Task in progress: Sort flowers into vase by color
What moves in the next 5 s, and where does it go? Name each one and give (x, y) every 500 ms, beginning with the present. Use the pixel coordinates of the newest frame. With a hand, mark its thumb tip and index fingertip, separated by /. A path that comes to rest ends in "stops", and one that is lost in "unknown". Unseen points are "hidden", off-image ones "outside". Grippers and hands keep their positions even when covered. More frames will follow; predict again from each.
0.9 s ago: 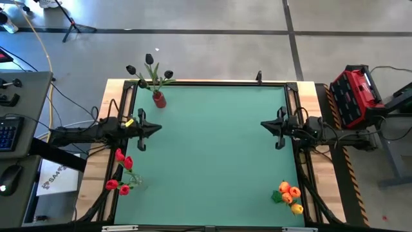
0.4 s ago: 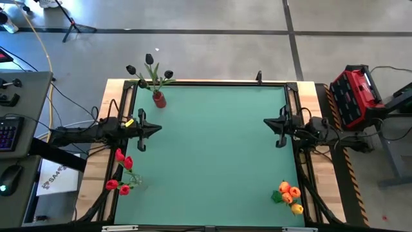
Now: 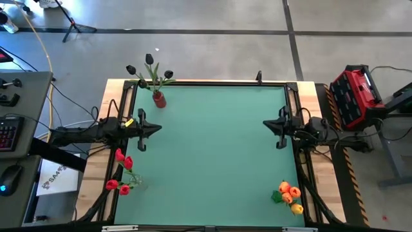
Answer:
human hand: outside outside outside outside outside outside outside (0, 182)/(10, 178) (0, 177)/(9, 170) (0, 173)/(8, 165) (0, 172)/(9, 165)

